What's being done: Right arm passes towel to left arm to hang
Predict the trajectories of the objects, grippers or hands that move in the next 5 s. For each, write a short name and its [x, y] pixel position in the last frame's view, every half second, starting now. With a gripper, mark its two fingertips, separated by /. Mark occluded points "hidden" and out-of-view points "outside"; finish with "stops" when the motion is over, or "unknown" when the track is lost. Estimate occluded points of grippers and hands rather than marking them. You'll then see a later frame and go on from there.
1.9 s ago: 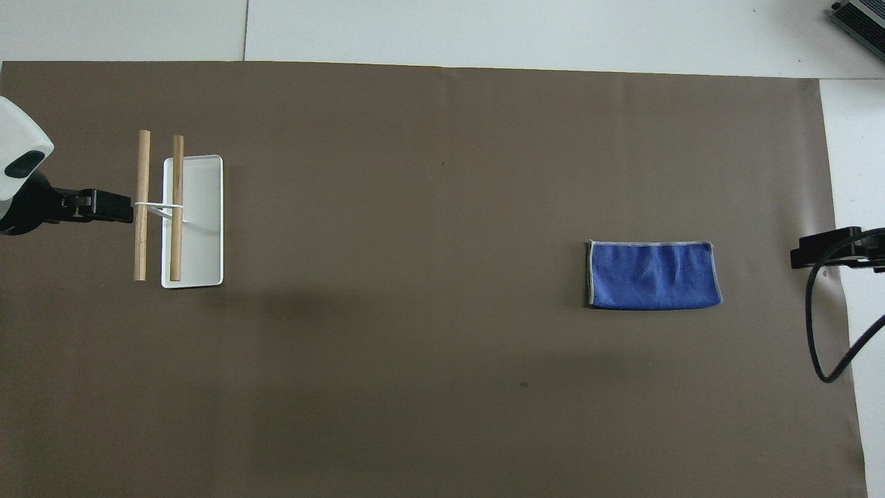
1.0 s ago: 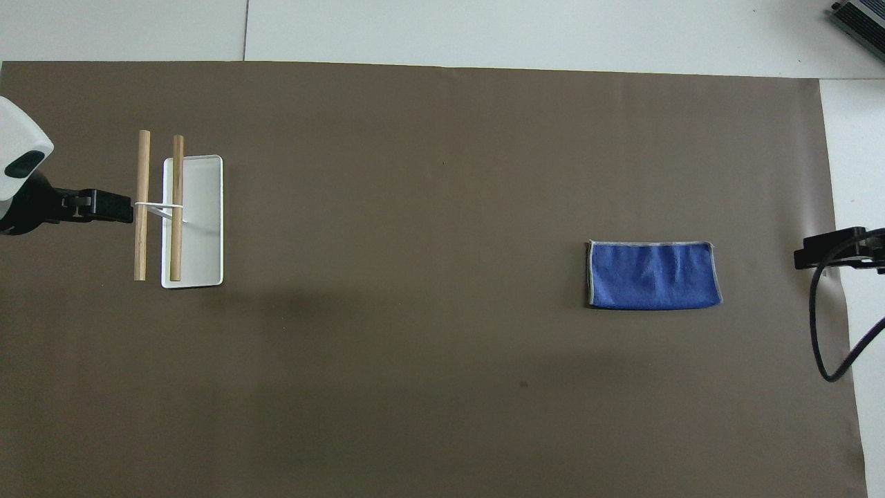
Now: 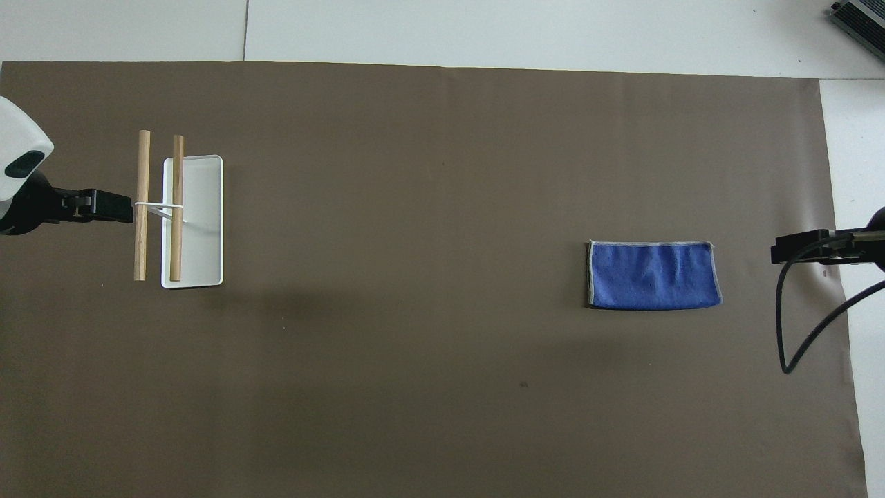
blue towel: [654, 275] [654, 275] [654, 275] [654, 275] [654, 275] [654, 275] [643, 269] [632, 255] [609, 220] [567, 202] [503, 188]
robot's right gripper: [851, 255]/[777, 254] [762, 247]/[702, 249] [702, 246]/[653, 248] [691, 259]/[645, 264] [688, 273]/[643, 277] [684, 273]/[644, 277] [651, 269]/[647, 269] [655, 255]/[651, 255] [623, 221]/[620, 219] [588, 195]/[586, 193] [515, 182]/[514, 178]

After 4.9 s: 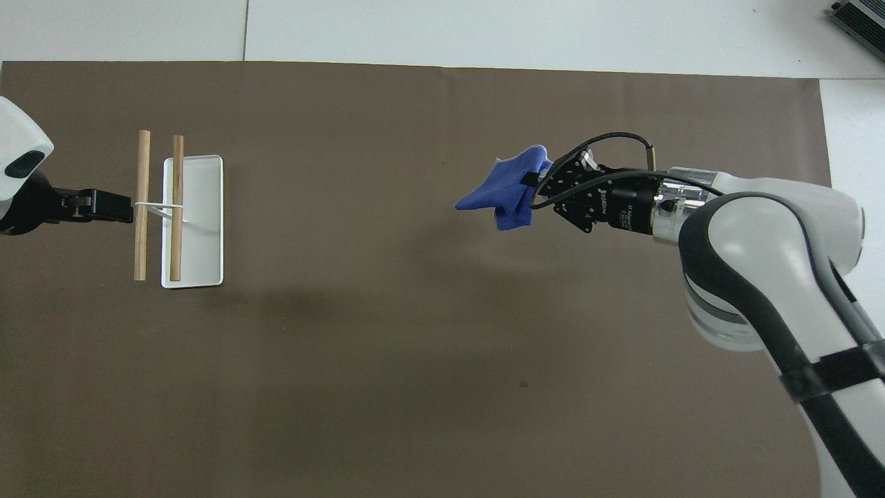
blue towel: [507, 188] [464, 186] [431, 184] [430, 185] [429, 185] [424, 188] [409, 193] [402, 188] [395, 183] [340, 169] [292, 168]
robot's left gripper: [126, 213]/[56, 214] [138, 219]/[69, 218] [205, 203]/[140, 226] [251, 144]/[224, 207] [283, 142]/[282, 211] [334, 140]/[344, 203] [364, 143]/[375, 205] [369, 157]/[371, 180] [360, 157]/[360, 158] [314, 112]/[314, 113] [246, 112]/[246, 113]
robot's right gripper: [522, 183]/[521, 180] [475, 173]/[475, 169] [450, 180]/[451, 175] [451, 179]/[451, 175] [451, 179]/[451, 175] [445, 181]/[446, 177] [430, 186]/[430, 181] [425, 188]/[426, 183] [426, 190]/[427, 180] [465, 203]/[459, 156] [531, 192]/[501, 157]

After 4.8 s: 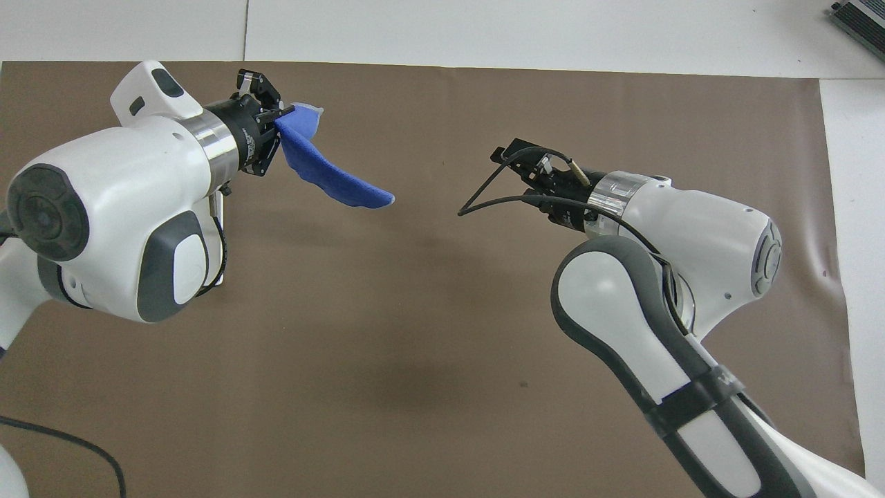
blue towel: [325, 166] [247, 170] [169, 174] [138, 179] [147, 184] [156, 189] [161, 193] [169, 196] stops
robot's left gripper: [285, 107]/[285, 109] [192, 127]/[192, 128] [112, 154]/[112, 155] [54, 160]/[54, 162] [77, 169]/[76, 170] [86, 158]/[86, 160] [103, 161]/[103, 162] [104, 144]/[95, 168] [86, 116]/[63, 169] [116, 163]/[57, 197] [96, 206]/[16, 227]
robot's right gripper: [523, 192]/[496, 155] [531, 192]/[501, 157] [532, 192]/[501, 157] [541, 194]/[505, 165] [541, 194]/[505, 165] [551, 205]/[511, 177] [602, 192]/[587, 135] [618, 204]/[586, 161] [701, 212]/[645, 197] [807, 223]/[740, 208] [854, 238]/[779, 222]

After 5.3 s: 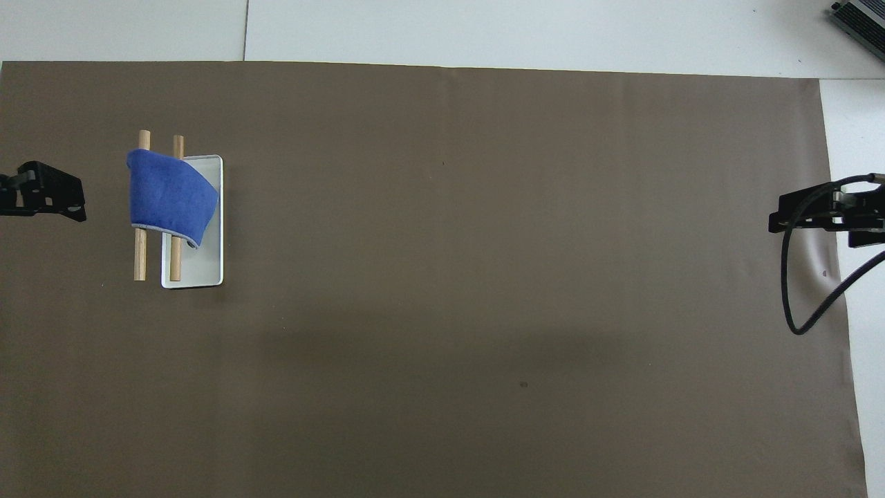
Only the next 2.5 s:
robot's left gripper: [75, 212]/outside [79, 213]/outside [91, 208]/[11, 215] [83, 186]/[3, 192] stops
robot's right gripper: [851, 237]/[776, 223] [877, 241]/[802, 226] [861, 239]/[785, 227] [867, 239]/[789, 228] [874, 239]/[794, 232] [873, 244]/[794, 238]

